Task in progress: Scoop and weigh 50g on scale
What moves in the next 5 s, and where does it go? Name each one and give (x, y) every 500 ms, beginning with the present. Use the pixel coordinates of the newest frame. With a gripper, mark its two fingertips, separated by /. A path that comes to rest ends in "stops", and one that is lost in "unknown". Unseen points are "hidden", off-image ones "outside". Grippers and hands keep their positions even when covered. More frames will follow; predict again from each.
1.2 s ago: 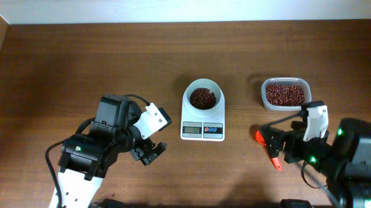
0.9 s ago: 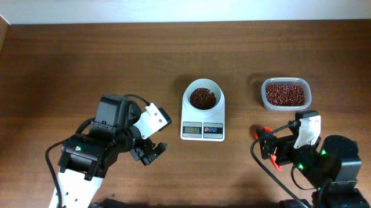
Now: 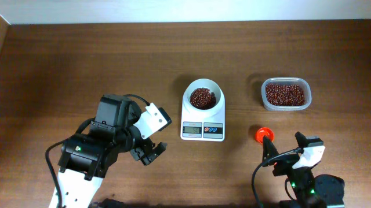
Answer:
robot's left gripper: (147, 119)/(165, 145) (147, 119)/(165, 145) (147, 119)/(165, 145) (147, 119)/(165, 145) (147, 119)/(165, 145) (147, 119)/(165, 145) (147, 119)/(166, 146) (125, 111)/(154, 130) (117, 122)/(148, 131) (113, 124)/(143, 129) (112, 124)/(143, 129)
robot's right gripper: (265, 136)/(295, 133) (266, 128)/(296, 126) (266, 126)/(294, 125) (267, 125)/(297, 124) stops

